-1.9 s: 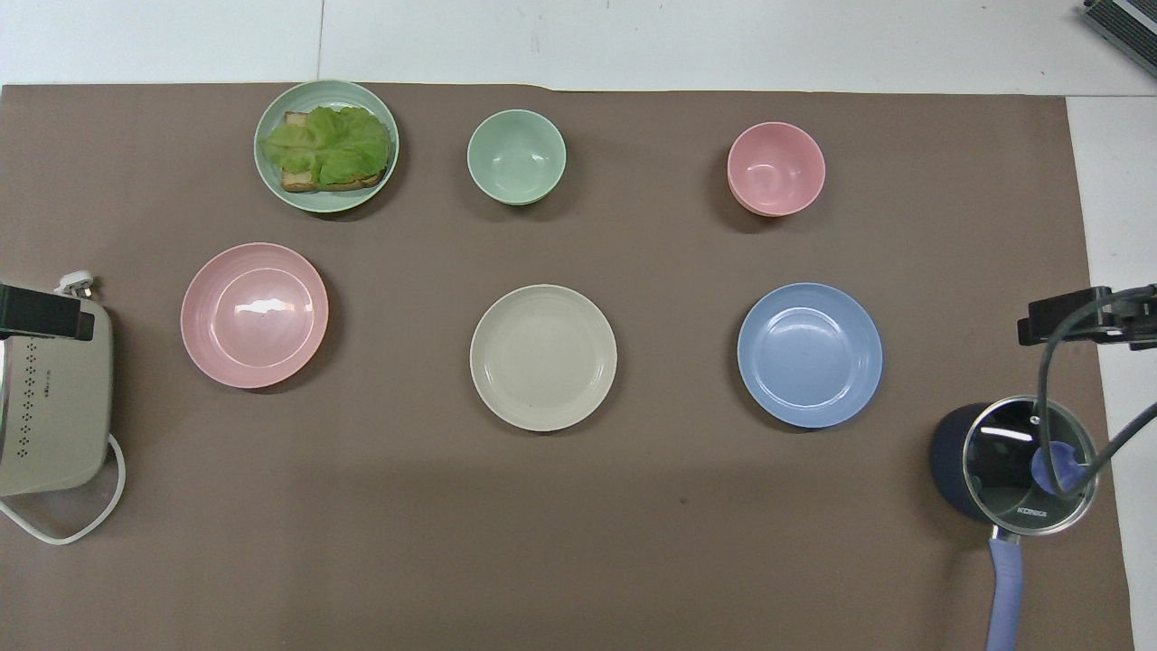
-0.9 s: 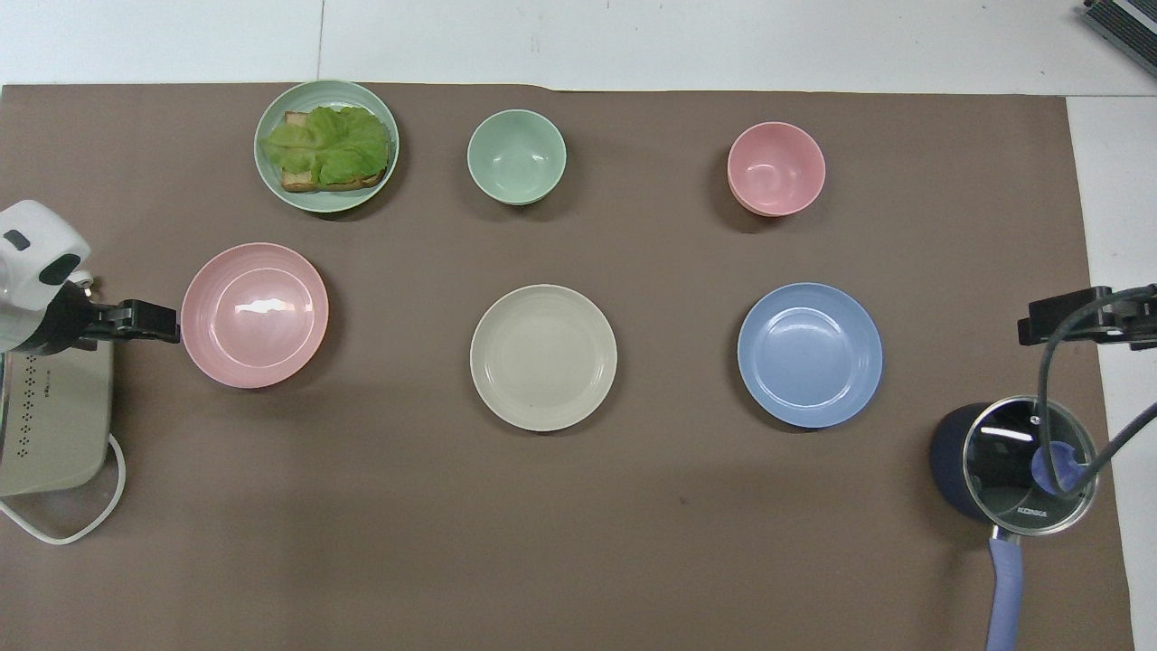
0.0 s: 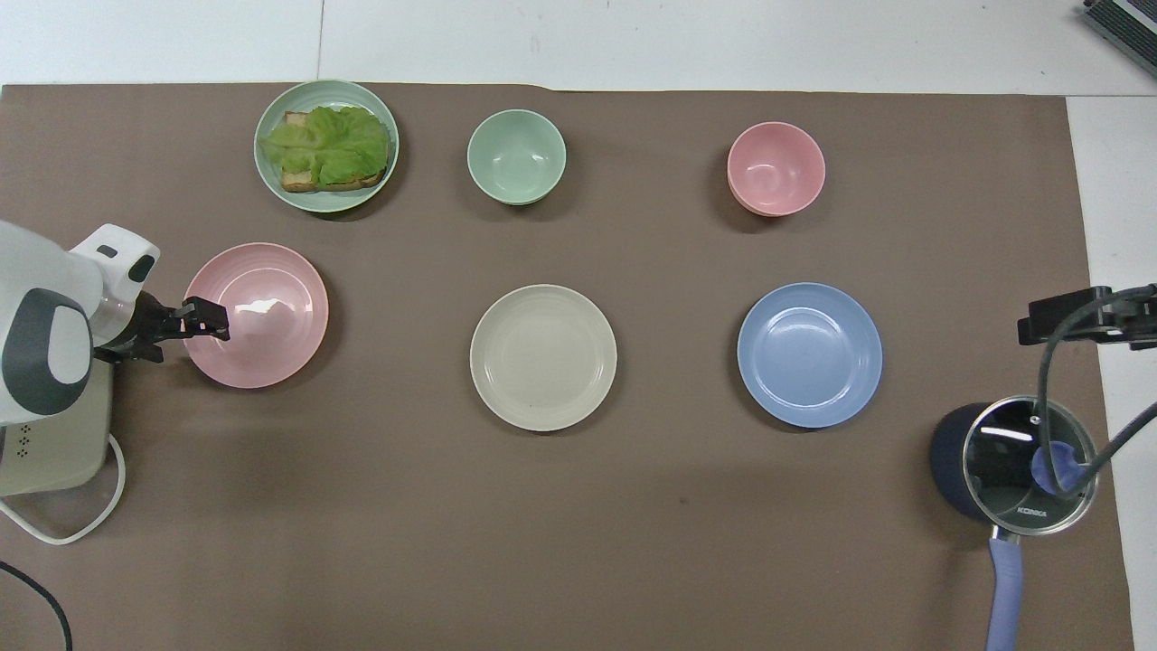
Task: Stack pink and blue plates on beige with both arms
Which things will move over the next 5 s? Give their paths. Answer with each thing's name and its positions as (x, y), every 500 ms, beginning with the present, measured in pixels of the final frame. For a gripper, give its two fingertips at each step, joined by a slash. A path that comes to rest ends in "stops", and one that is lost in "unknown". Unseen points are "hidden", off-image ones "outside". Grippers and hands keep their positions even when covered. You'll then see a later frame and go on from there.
pink plate: (255, 315) (264, 325) (302, 332) (388, 342) (511, 353) (538, 358) stops
robot's left gripper: (225, 338)/(166, 359) (203, 353)/(197, 355) (192, 343)/(189, 343) (337, 346)/(334, 347) (451, 361)/(448, 362) (469, 367)/(466, 368) (470, 367)/(466, 368) (480, 359)/(462, 361) (445, 330)/(379, 344) (227, 303)/(144, 312) (125, 295)/(18, 299)

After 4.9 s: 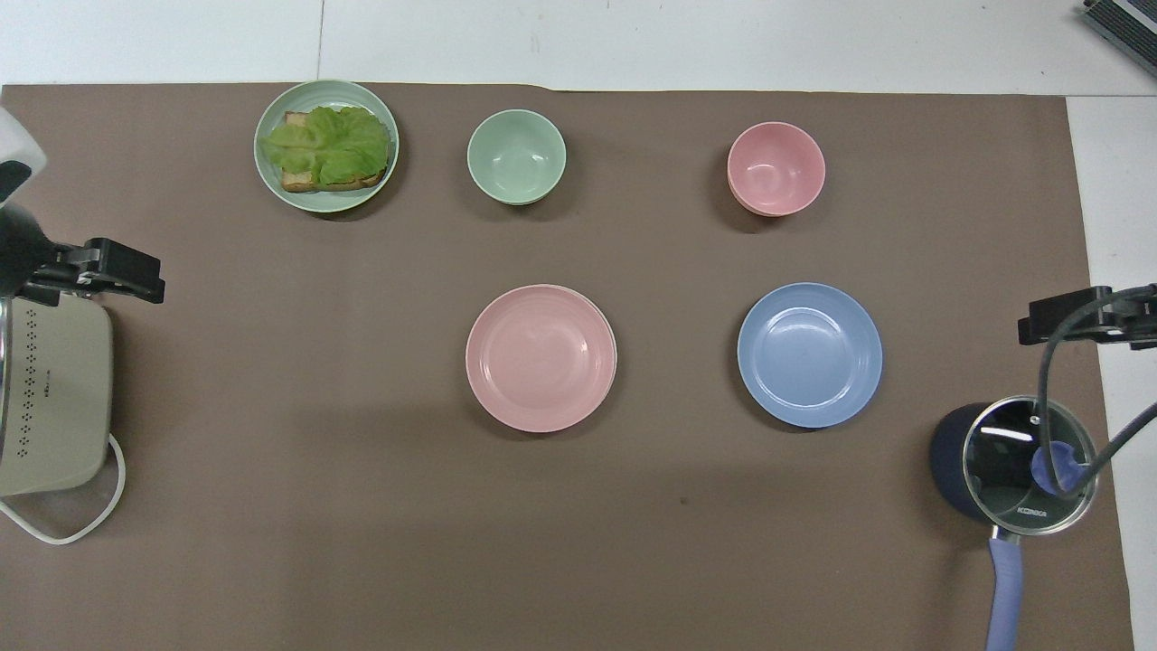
robot's left gripper: (144, 293)/(42, 297) (108, 306)/outside stops

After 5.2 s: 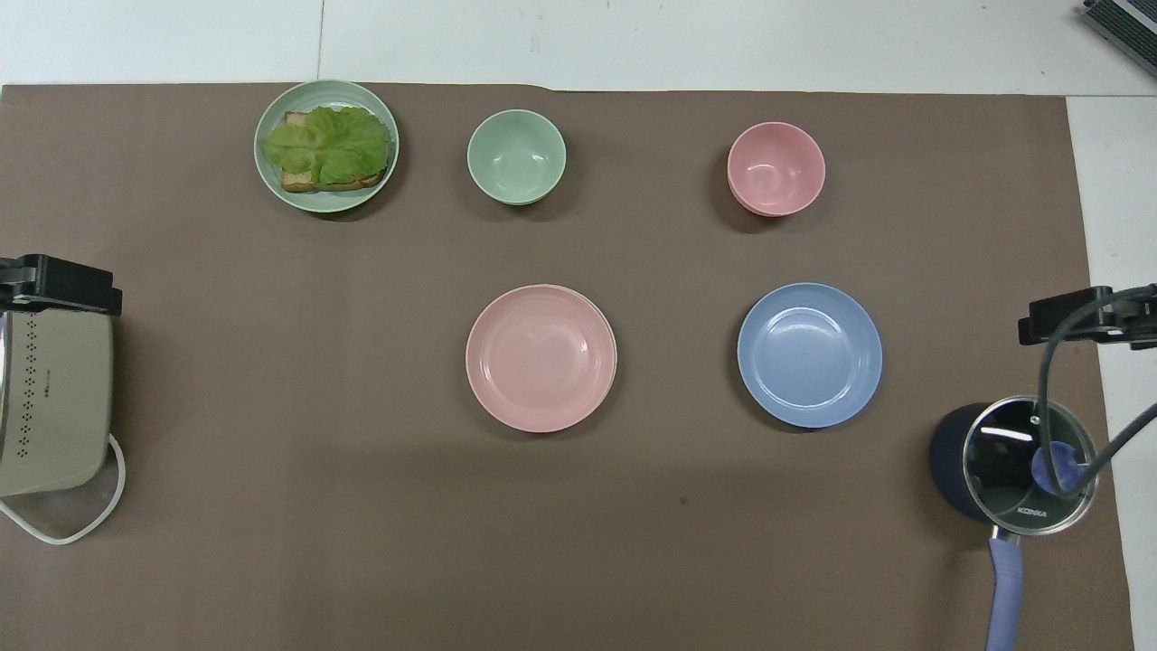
robot's right gripper: (1132, 337)/(1027, 332) (1132, 337)/(1027, 332) (1133, 337)/(1027, 332) (1133, 337)/(1027, 332) (1133, 337)/(1028, 332) (1153, 338)/(1048, 330) (1044, 320)/(959, 324) (937, 344)/(872, 353) (905, 349)/(848, 364) (882, 355)/(857, 362) (883, 348)/(879, 349)

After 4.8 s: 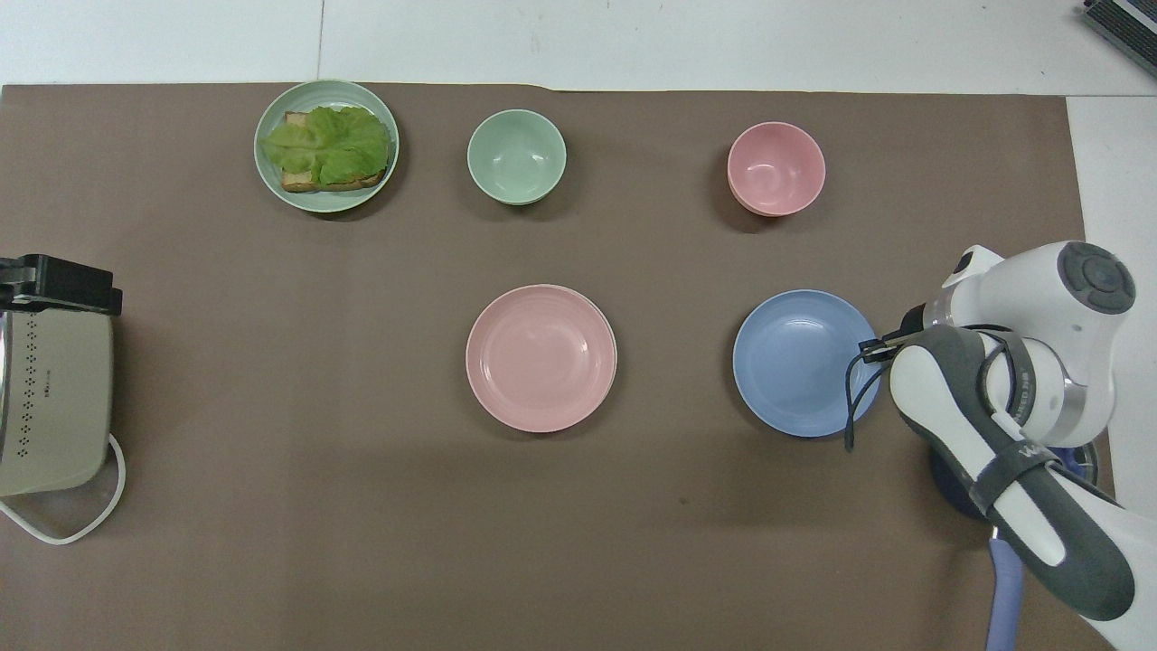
blue plate: (806, 363) (775, 348) (720, 335) (602, 331) (529, 333) (528, 343) (531, 344) (538, 342) stops
robot's right gripper: (874, 355)/(867, 356) (908, 332)/(904, 333) (783, 336)/(779, 336) (650, 351)/(647, 350) (600, 362)/(597, 361) (599, 367)/(596, 365) (602, 368)/(598, 367) (610, 364)/(607, 363) (640, 361)/(606, 351) (730, 321)/(663, 311) (903, 307)/(820, 296)

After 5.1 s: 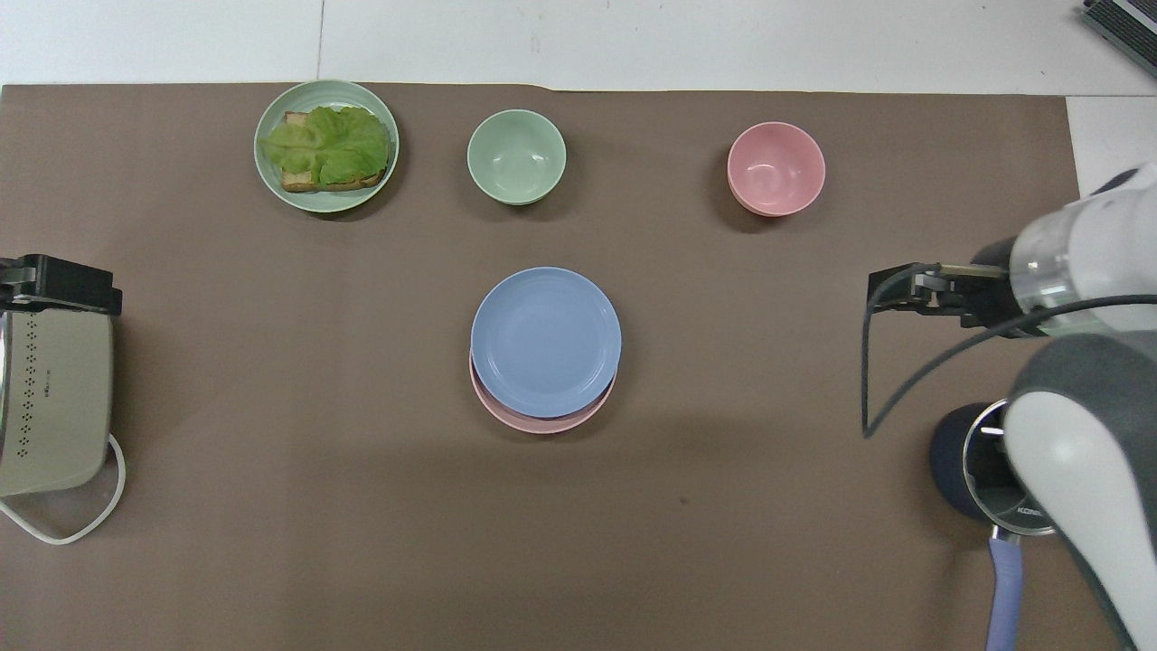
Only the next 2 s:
robot's right gripper: (960, 316)/(873, 303) (1113, 342)/(1010, 337) (1087, 328)/(986, 328) (1132, 325)/(1023, 331) (1132, 333)/(1023, 339)

